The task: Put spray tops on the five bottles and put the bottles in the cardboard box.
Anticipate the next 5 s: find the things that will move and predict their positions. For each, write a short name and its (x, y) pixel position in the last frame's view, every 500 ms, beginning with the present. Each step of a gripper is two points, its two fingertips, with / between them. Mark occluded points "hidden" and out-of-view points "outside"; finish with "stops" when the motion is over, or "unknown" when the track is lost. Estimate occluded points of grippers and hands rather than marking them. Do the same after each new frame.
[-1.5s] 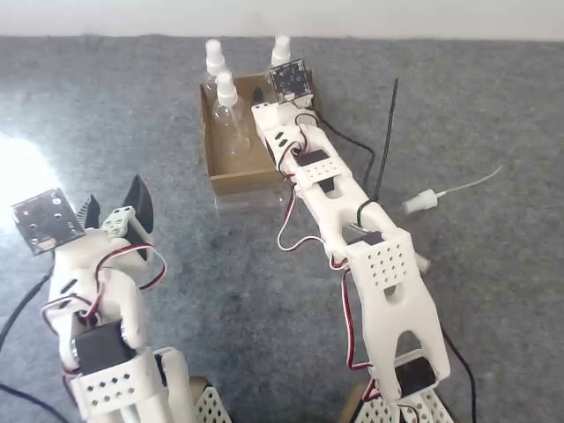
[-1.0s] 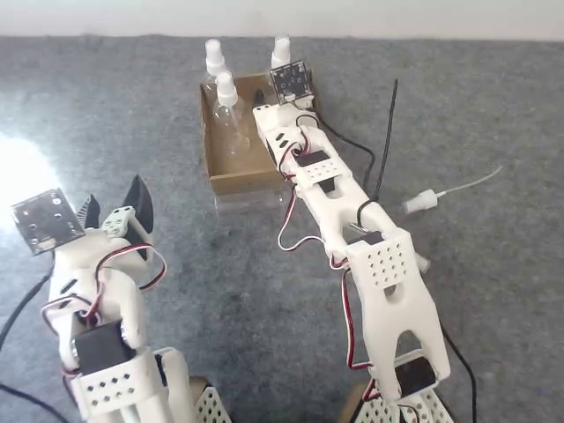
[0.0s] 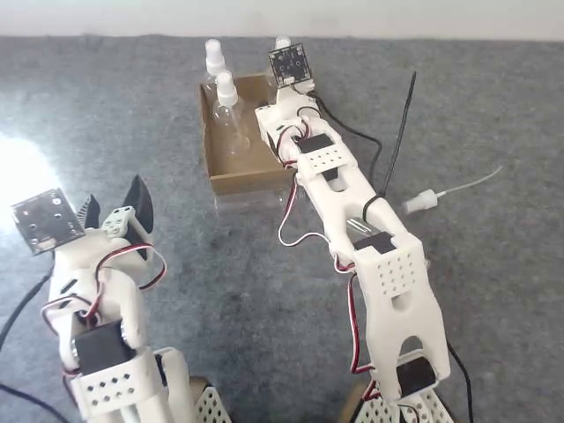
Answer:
clear uncapped bottle: (349, 219) (349, 219) (349, 219) (349, 219) (349, 219) (349, 219) (345, 229) (337, 243) (328, 254) (324, 253) (323, 251)
right gripper: (263, 100)/(300, 95) (269, 110)/(305, 105) (275, 121)/(309, 114) (286, 125)/(322, 118) (308, 145)/(343, 138) (339, 168)/(375, 163) (350, 204)/(378, 202) (340, 234)/(367, 229) (329, 253)/(361, 242) (312, 251)/(346, 245) (298, 241)/(333, 242)

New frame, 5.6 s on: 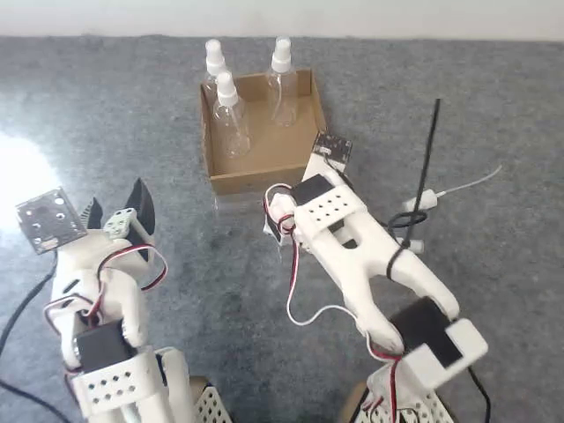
clear uncapped bottle: (323, 249) (328, 249) (333, 254) (342, 260) hidden hidden hidden hidden hidden hidden hidden
white spray top with curved tube: (384, 246) (381, 231) (370, 220) (375, 220) hidden hidden (367, 225) stops
white spray top with straighter tube: (441, 193) (441, 193) (440, 202) (436, 206) stops
right gripper: (289, 234)/(321, 247) (297, 244)/(324, 256) (307, 254)/(339, 261) (320, 260)/(355, 262) (342, 269)/(378, 270) (376, 268)/(414, 265) (411, 267)/(449, 261) (425, 286)/(461, 272) (404, 295)/(434, 273) (390, 302)/(420, 279) (394, 305)/(424, 282)

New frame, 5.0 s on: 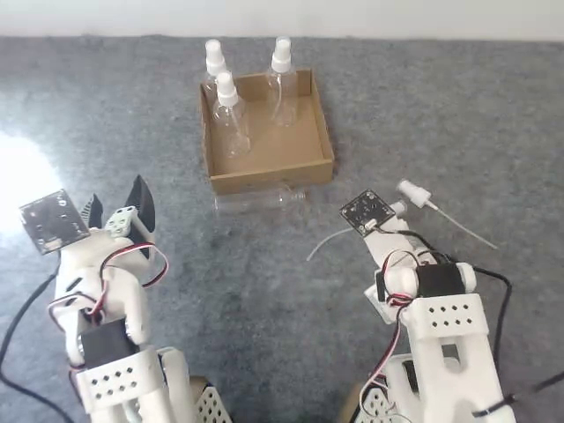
left gripper: (94, 194)/(139, 174) (94, 194)/(139, 174) (94, 194)/(139, 174) (94, 194)/(139, 174) (94, 194)/(139, 174) (94, 194)/(139, 174) (94, 194)/(139, 174) (94, 194)/(139, 174) (111, 190)/(158, 176) (139, 184)/(189, 178) (196, 181)/(248, 197)
right gripper: (394, 305)/(424, 282) (396, 287)/(433, 268) (399, 275)/(441, 262) (406, 274)/(448, 266) (410, 274)/(453, 268) (412, 276)/(452, 270) (418, 276)/(456, 266) (419, 268)/(458, 260) (429, 250)/(470, 249) (447, 229)/(491, 236) (475, 233)/(516, 246)

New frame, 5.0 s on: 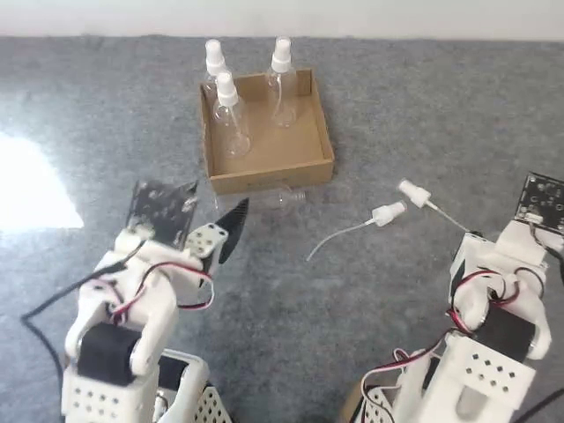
white spray top with curved tube: (367, 225) (367, 225) (367, 225) (367, 225) (367, 225) (367, 225) (367, 225) hidden hidden hidden (308, 227)
left gripper: (196, 181)/(248, 197) (284, 179)/(321, 210) (339, 188)/(368, 219) (355, 196)/(382, 229) (364, 201)/(388, 233) (361, 202)/(380, 230) (357, 204)/(372, 227) (347, 207)/(357, 225) (313, 212)/(323, 230) (267, 221)/(280, 244) (220, 231)/(236, 259)
right gripper: (475, 233)/(516, 246) (487, 236)/(528, 251) (489, 237)/(530, 252) (489, 237)/(530, 252) (489, 237)/(530, 252) (489, 237)/(530, 252) (488, 236)/(529, 251) (486, 235)/(527, 250) (485, 235)/(526, 250) (482, 235)/(523, 248) (479, 234)/(521, 247)

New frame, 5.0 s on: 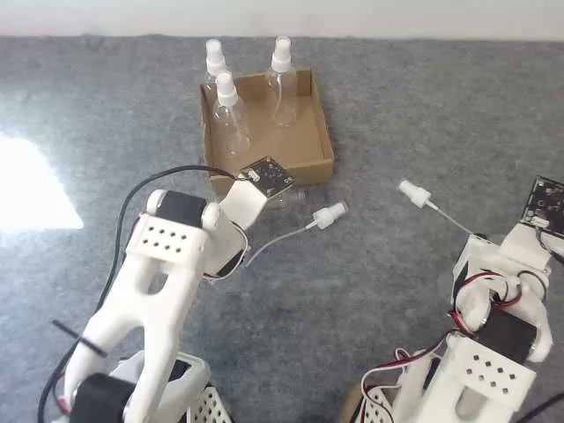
clear uncapped bottle: (471, 269) (471, 269) (471, 269) (471, 269) (471, 269) (471, 269) (471, 269) (468, 267) (464, 265) (459, 262) (433, 247)
left gripper: (220, 231)/(236, 259) (237, 224)/(264, 253) (278, 212)/(305, 244) (304, 204)/(331, 237) (313, 203)/(333, 232) (314, 208)/(327, 232) (314, 213)/(323, 229) (312, 217)/(321, 230) (311, 220)/(320, 233) (309, 223)/(318, 236) (291, 211)/(304, 223)
right gripper: (479, 234)/(521, 247) (479, 234)/(521, 247) (479, 234)/(521, 247) (479, 234)/(521, 247) (479, 234)/(521, 247) (479, 234)/(521, 247) (479, 234)/(521, 247) (474, 233)/(515, 243) (466, 230)/(509, 239) (459, 228)/(502, 234) (419, 219)/(463, 218)

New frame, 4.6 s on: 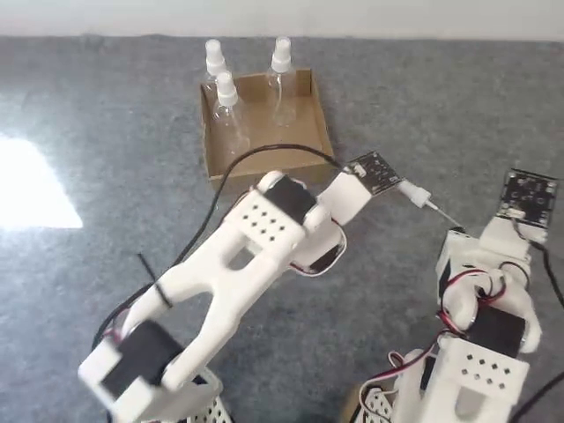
clear uncapped bottle: (458, 262) (426, 243) (378, 232) (323, 242) (299, 258) (287, 266) (283, 271) (281, 276) stops
white spray top with curved tube: hidden hidden (258, 190) (214, 183) (202, 184) (193, 186) (210, 198) (234, 212) (230, 216) (226, 219) (223, 221)
left gripper: (308, 224)/(318, 236) (287, 208)/(301, 219) (250, 187)/(271, 194) (201, 174)/(230, 178) (186, 175)/(216, 178) (176, 184)/(210, 181) (193, 193)/(227, 194) (216, 203)/(249, 209) (210, 208)/(246, 212) (206, 211)/(242, 215) (202, 214)/(239, 219)
right gripper: (457, 227)/(501, 234) (410, 217)/(454, 214) (353, 214)/(394, 200) (298, 241)/(334, 213) (274, 263)/(305, 226) (262, 272)/(289, 233) (259, 277)/(282, 238) (258, 283)/(279, 243) (258, 283)/(279, 243) (256, 283)/(277, 245) (255, 283)/(275, 247)

